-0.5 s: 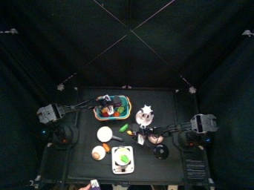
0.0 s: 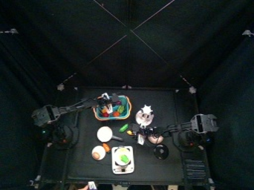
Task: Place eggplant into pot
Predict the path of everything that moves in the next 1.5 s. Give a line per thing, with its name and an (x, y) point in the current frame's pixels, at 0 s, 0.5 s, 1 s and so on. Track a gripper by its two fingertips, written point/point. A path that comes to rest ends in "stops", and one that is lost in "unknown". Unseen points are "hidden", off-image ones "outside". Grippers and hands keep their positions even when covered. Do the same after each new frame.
purple eggplant: (117, 103) (116, 113) (116, 140) (123, 151)
left gripper: (117, 101)/(117, 105) (115, 111)/(115, 116) (116, 137)/(115, 142) (123, 148)/(121, 153)

